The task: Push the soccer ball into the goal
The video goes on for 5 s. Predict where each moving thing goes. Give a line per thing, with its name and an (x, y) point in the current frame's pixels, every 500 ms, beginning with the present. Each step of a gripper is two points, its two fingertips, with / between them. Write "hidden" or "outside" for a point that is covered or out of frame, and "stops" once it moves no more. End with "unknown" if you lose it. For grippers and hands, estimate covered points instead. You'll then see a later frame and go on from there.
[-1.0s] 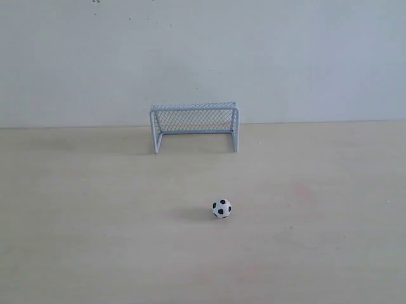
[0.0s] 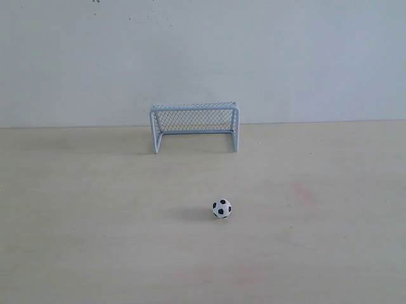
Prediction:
black and white soccer ball: (221, 208) (221, 208) (221, 208) (221, 208) (221, 208) hidden hidden hidden hidden (185, 135) (172, 145)
robot's right gripper: outside outside outside (381, 148)/(381, 148) (372, 202)/(372, 202) (287, 234)/(287, 234) (230, 233)/(230, 233) (227, 235)/(227, 235) (225, 224)/(225, 224) (194, 125)/(194, 125) (236, 179)/(236, 179)

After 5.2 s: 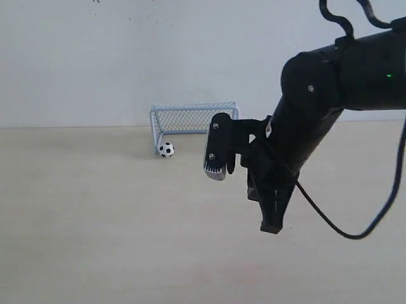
black and white soccer ball: (166, 149) (170, 160) (174, 171) (178, 185) (181, 201) (182, 222) (182, 254) (183, 277) hidden hidden hidden
robot's right gripper: (252, 197)/(252, 197) (241, 214)/(241, 214) (238, 214)/(238, 214) (236, 194)/(236, 194) (312, 210)/(313, 210) outside outside outside outside outside outside

